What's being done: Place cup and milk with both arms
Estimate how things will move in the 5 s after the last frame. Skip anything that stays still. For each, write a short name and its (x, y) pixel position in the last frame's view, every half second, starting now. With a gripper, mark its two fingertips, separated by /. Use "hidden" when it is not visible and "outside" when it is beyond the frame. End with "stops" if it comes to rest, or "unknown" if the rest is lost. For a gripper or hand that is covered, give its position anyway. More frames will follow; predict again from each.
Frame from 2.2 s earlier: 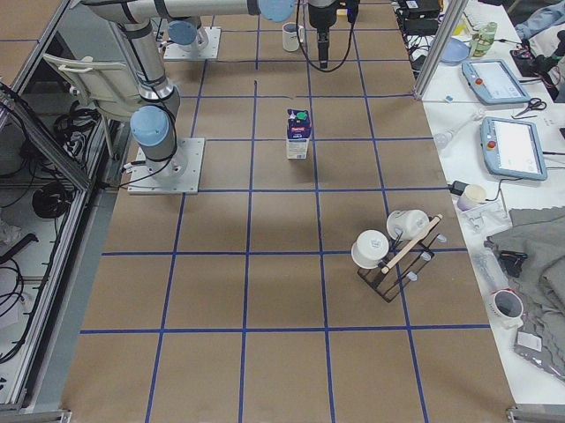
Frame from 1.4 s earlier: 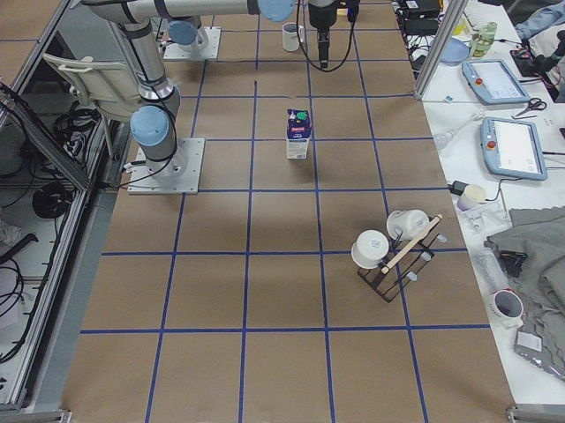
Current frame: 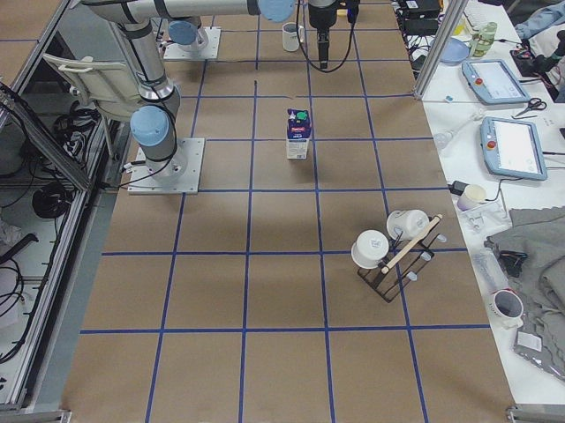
white mug: (291, 37) (291, 37) (291, 37) (291, 37) (291, 37) (292, 37) (294, 38) (302, 40) (314, 43) (325, 46) (324, 63)
robot's left gripper: outside outside outside (292, 5)/(296, 14) (287, 16)/(291, 26) (286, 22)/(290, 30) (288, 28)/(290, 31) (293, 27)/(294, 28) (308, 21)/(309, 21) (317, 32)/(317, 33) (318, 58)/(319, 58)

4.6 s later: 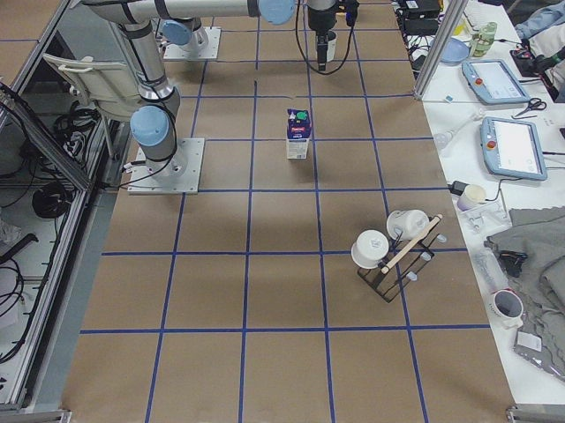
white mug: (327, 47) (323, 65) (320, 83) stops
blue and white milk carton: (298, 134) (298, 134) (298, 134) (298, 134) (298, 134) (298, 134) (298, 134) (304, 129) (319, 115) (331, 102) (324, 93)
robot's left gripper: (317, 35)/(318, 36) (318, 60)/(319, 61) (312, 73)/(313, 74) (309, 75)/(313, 76) (306, 68)/(321, 74) (312, 50)/(327, 57) (316, 9)/(328, 17) outside outside outside outside
robot's right gripper: (322, 53)/(322, 71) (322, 54)/(322, 72) (323, 58)/(323, 76) (324, 62)/(324, 80) (318, 80)/(319, 98) (303, 100)/(304, 118) (297, 112)/(296, 125) (297, 118)/(297, 125) (315, 103)/(315, 110) (330, 79)/(330, 86) (323, 75)/(322, 81)

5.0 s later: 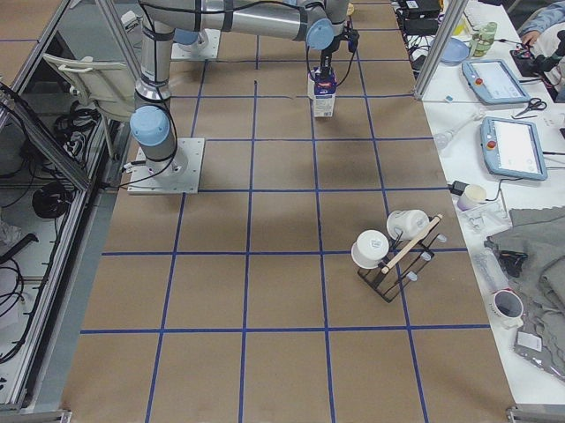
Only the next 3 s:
robot's right gripper: (323, 74)/(323, 81) (319, 76)/(319, 82) (323, 68)/(323, 82) (325, 61)/(326, 77) (314, 59)/(316, 75) stops

